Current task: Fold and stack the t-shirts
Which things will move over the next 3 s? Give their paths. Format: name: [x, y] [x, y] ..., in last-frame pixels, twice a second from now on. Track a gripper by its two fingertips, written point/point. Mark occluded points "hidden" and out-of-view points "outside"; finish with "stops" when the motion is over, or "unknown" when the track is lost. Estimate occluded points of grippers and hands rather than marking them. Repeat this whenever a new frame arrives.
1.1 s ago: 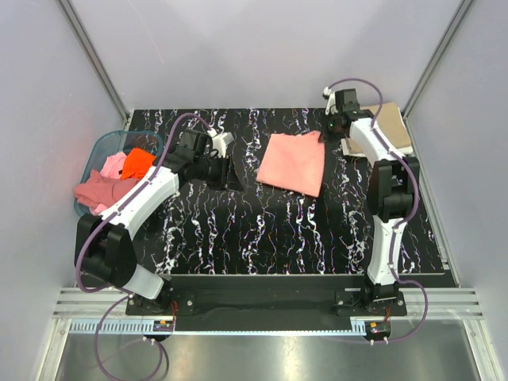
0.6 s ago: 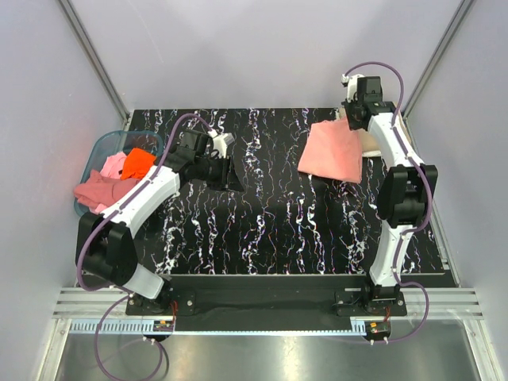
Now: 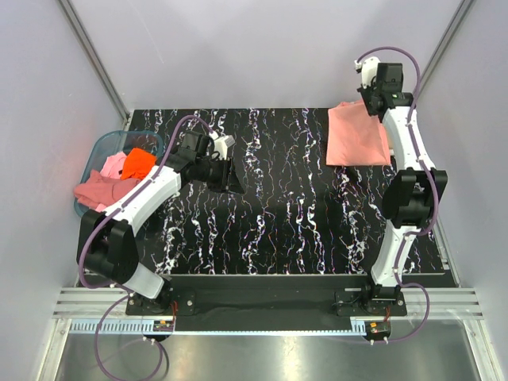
folded salmon-pink t-shirt: [357, 136] [364, 129] [368, 126] stops
robot's left gripper: [239, 193]/[244, 193] [240, 193]/[245, 193] [240, 196]/[245, 196] [240, 197]/[245, 196] [232, 179]/[237, 180] [206, 165]/[224, 178] [201, 186]/[220, 197]
robot's right gripper: [374, 105]/[374, 105] [387, 90]/[387, 90] [392, 96]/[392, 96] [386, 90]/[408, 83] [369, 92]/[392, 102] [348, 168]/[365, 180] [344, 186]/[362, 197]

